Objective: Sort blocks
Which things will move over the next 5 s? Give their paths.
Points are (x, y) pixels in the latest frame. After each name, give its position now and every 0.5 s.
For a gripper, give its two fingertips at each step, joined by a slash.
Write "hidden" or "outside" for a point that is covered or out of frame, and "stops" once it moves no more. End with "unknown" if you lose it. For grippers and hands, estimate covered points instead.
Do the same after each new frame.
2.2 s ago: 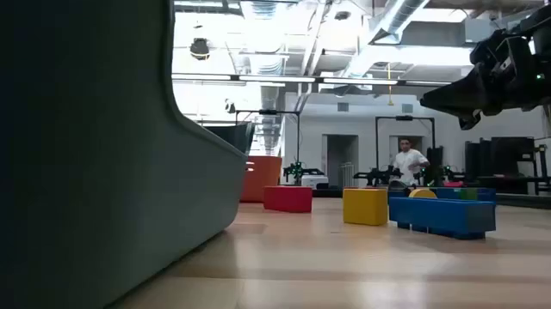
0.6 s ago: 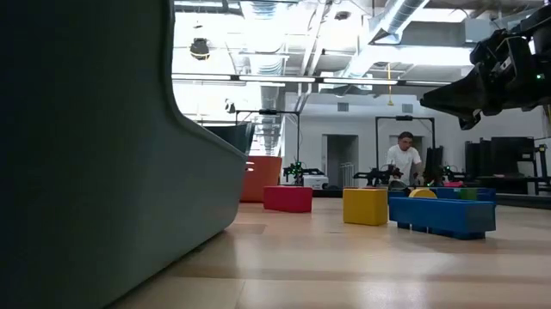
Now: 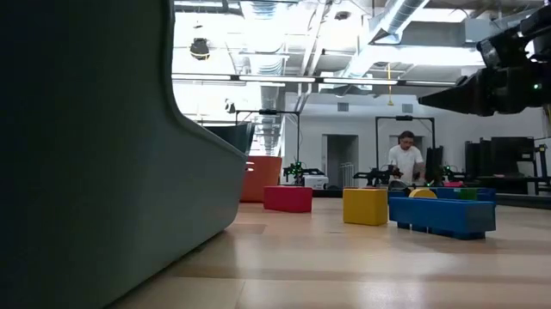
red rectangular block: (288, 199) (288, 199) (288, 199) (288, 199) (288, 199) (288, 199) (286, 195) (282, 189) (279, 183) (240, 119) hidden
robot's left gripper: (132, 104)/(132, 104) (135, 103)/(135, 103) (142, 89)/(142, 88) (173, 87)/(173, 87) (215, 100)/(212, 99) (263, 134)/(253, 132) (292, 170)/(279, 170) (290, 200)/(271, 205) (280, 204)/(272, 207) (249, 112)/(246, 113) (170, 127)/(173, 128)
robot's right gripper: (421, 105)/(418, 105) (419, 101)/(418, 105) (422, 84)/(419, 90) (394, 79)/(393, 83) (377, 88)/(375, 98) (387, 79)/(385, 91) (410, 73)/(407, 85) (419, 68)/(416, 80) (420, 71)/(417, 83) (419, 73)/(417, 85) (416, 68)/(416, 81)

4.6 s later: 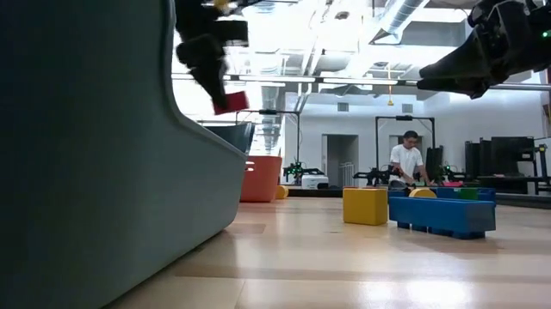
robot's left gripper: (231, 112)/(229, 112) (160, 131)/(164, 132) (128, 160)/(132, 162) (128, 176)/(129, 177) (133, 165)/(135, 169) (173, 130)/(163, 131) (167, 161)/(158, 163) (165, 171)/(169, 175) (150, 185)/(148, 191) (157, 193)/(146, 190) (185, 165)/(180, 164)
robot's right gripper: (418, 73)/(417, 85) (416, 70)/(415, 82) (412, 71)/(411, 82) (412, 72)/(411, 83) (412, 72)/(411, 83) (412, 75)/(411, 85) (407, 83)/(407, 93) stops

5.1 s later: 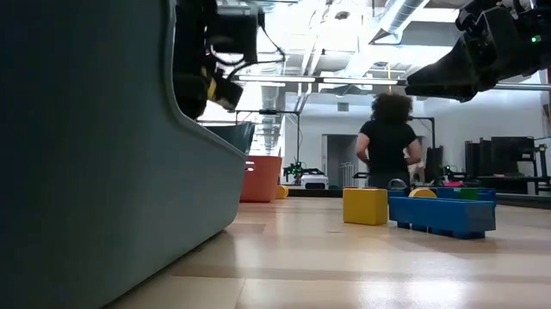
robot's left gripper: (177, 168)/(176, 168) (163, 194)/(168, 197) (179, 192)/(167, 194) (174, 190)/(165, 193) (165, 205)/(155, 208) (160, 207)/(154, 209) (184, 144)/(182, 144) (229, 140)/(229, 141) (228, 185)/(228, 187) (230, 182)/(229, 185) (262, 107)/(262, 107)
robot's right gripper: (407, 81)/(405, 91) (407, 77)/(405, 89) (407, 76)/(404, 87) (407, 76)/(405, 88) (406, 75)/(404, 87) (407, 75)/(405, 87) (406, 73)/(404, 85) (399, 81)/(399, 92) (400, 87)/(399, 96) (400, 87)/(399, 97) (404, 132)/(405, 136)

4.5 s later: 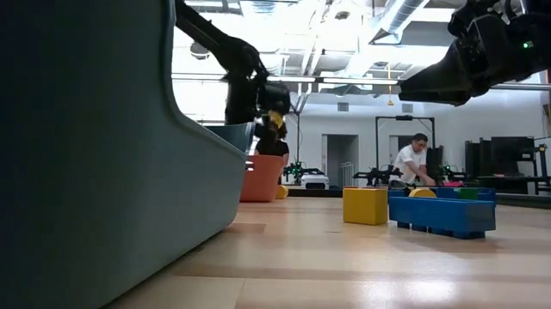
green block: (467, 199) (467, 199) (467, 199) (467, 199) (466, 199) (465, 199) (454, 172) (363, 85) hidden hidden hidden
yellow cylinder block: (423, 200) (423, 200) (423, 200) (423, 200) (423, 200) (423, 200) (419, 200) (408, 200) stops
robot's left gripper: (230, 182)/(229, 185) (262, 107)/(262, 107) (257, 98)/(254, 98) (239, 107)/(230, 108) (239, 107)/(231, 108) (231, 110)/(222, 113) (225, 76)/(215, 78) (200, 77)/(185, 85) (177, 21)/(161, 21) (168, 25)/(156, 22) (164, 22)/(147, 16)
robot's right gripper: (400, 87)/(399, 97) (404, 132)/(405, 136) (426, 150)/(414, 147) (479, 179)/(457, 172) (480, 202)/(463, 195) (474, 211)/(462, 205) (462, 192)/(456, 189) (356, 84)/(356, 92) (246, 10)/(250, 33) (56, 40)/(91, 68) outside/(45, 160)

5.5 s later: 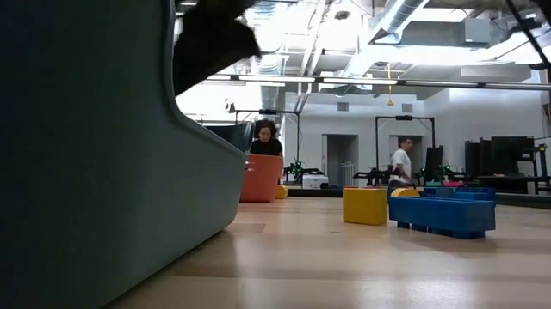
long blue studded block: (442, 217) (442, 217) (442, 217) (444, 217) (453, 210) (431, 174) (331, 147) (270, 130) hidden hidden hidden
robot's left gripper: (156, 23)/(135, 19) (149, 32)/(126, 30) (151, 31)/(129, 29) (165, 41)/(150, 40) (167, 43)/(153, 42) (177, 38)/(164, 39) (212, 64)/(209, 63) (209, 77)/(213, 75) (207, 79)/(211, 78) (205, 85)/(208, 85) (198, 96)/(199, 97)
robot's right gripper: (85, 72)/(146, 104) (353, 112)/(376, 110) (433, 121)/(452, 125) (391, 185)/(422, 188) (426, 223)/(454, 217) (435, 164)/(442, 159) (305, 116)/(312, 116) (247, 139)/(252, 140) (242, 160)/(247, 161) (269, 139)/(274, 144) (350, 172)/(357, 173)

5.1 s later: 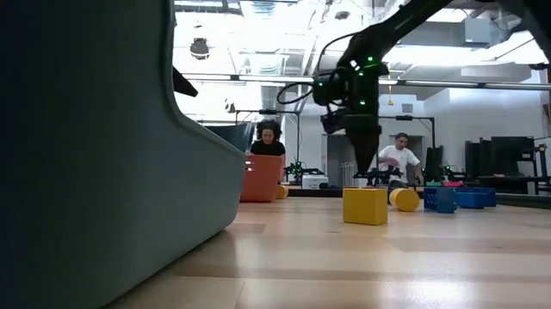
dark blue block: (390, 197) (390, 197) (390, 197) (327, 138) hidden hidden hidden hidden hidden hidden hidden
orange-red block: (359, 196) (359, 196) (359, 196) (359, 196) (359, 196) (359, 196) (359, 196) (359, 196) (359, 196) (368, 196) (381, 197)
robot's left gripper: (198, 96)/(199, 97) (199, 96)/(199, 97) (199, 96)/(199, 98) (200, 95)/(199, 98) (207, 81)/(208, 82) (206, 83)/(207, 85) (207, 84)/(206, 85) (205, 87)/(205, 88) (202, 94)/(203, 96) (198, 100)/(199, 102) (195, 104)/(195, 107)
robot's right gripper: (360, 174)/(363, 175) (388, 192)/(381, 192) (390, 204)/(383, 201) (333, 149)/(333, 148) (248, 130)/(250, 131) (236, 157)/(241, 159) (281, 144)/(286, 146) (287, 169)/(288, 168) (307, 185)/(310, 187) (325, 182)/(338, 180) (337, 204)/(352, 200)

